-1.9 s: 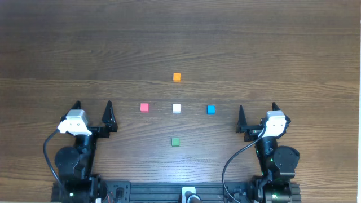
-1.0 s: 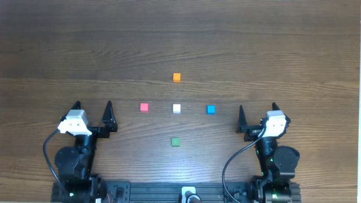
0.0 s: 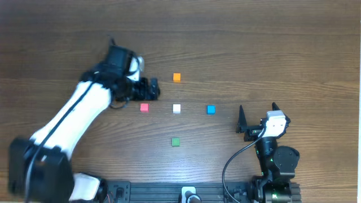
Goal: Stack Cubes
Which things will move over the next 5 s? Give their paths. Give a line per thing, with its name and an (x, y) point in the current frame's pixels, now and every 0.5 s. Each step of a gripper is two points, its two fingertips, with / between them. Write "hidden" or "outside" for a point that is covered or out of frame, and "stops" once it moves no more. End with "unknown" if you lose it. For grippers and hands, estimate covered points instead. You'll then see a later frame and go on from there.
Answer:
robot's left gripper: (137, 94)/(161, 92) (138, 105)/(162, 102) (135, 107)/(156, 105) (142, 108)/(152, 107) (144, 108)/(150, 107) (172, 95)/(178, 95) (176, 104)/(182, 104) stops

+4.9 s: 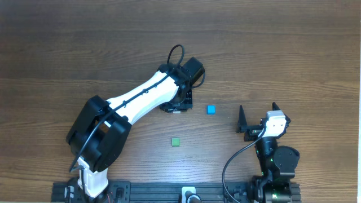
robot's left gripper: (176, 106)/(182, 106) (176, 106)/(183, 106) (171, 106)/(188, 105) (165, 74)/(184, 69) (168, 76)/(186, 73) (174, 76)/(186, 75) (176, 77)/(182, 77) (175, 78)/(180, 77) (184, 94)/(191, 94) (176, 99)/(182, 98) (176, 102)/(181, 102)

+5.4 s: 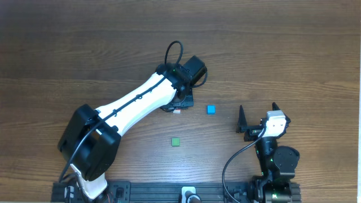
robot's left gripper: (176, 103)/(182, 102) (176, 103)/(182, 103) (168, 104)/(191, 101) (128, 61)/(153, 48) (73, 51)/(104, 44) (84, 98)/(114, 100) (90, 99)/(120, 103) stops
robot's right gripper: (244, 106)/(274, 103) (244, 106)/(274, 103) (244, 106)/(274, 103) (244, 106)/(274, 103) (244, 106)/(274, 103) (244, 106)/(274, 103) (244, 106)/(274, 103) (244, 106)/(274, 103) (244, 106)/(274, 103) (247, 102)/(278, 100) (240, 88)/(270, 87)

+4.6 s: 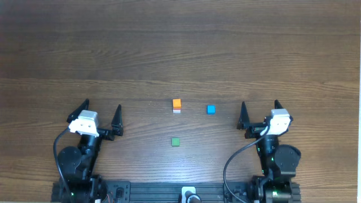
robot's right gripper: (246, 102)/(277, 100) (232, 86)/(261, 85) (180, 116)/(208, 114) (166, 144)/(194, 142) (162, 145)/(189, 144) (164, 145)/(191, 144) (166, 144)/(189, 144) (169, 144)/(185, 144) (170, 144)/(183, 144) (173, 144)/(180, 144) (178, 144)/(183, 144)

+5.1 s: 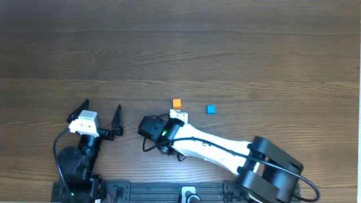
robot's right gripper: (180, 143)/(185, 143) (177, 100)/(183, 100) (177, 104)/(182, 104) (175, 102)/(180, 102) (176, 102)/(181, 101) (175, 101)/(180, 101) (173, 102)/(182, 102) (164, 102)/(191, 101) (193, 88)/(224, 90) (199, 100)/(225, 102) (199, 108)/(224, 109)

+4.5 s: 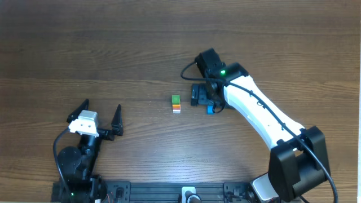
robot's right gripper: (199, 100)/(225, 102) (199, 108)/(224, 109) (204, 108)/(217, 109) (207, 108)/(215, 109) (210, 108)/(214, 109) (209, 102)/(214, 102) (181, 92)/(185, 92) (178, 98)/(182, 97) (176, 98)/(180, 98) stops

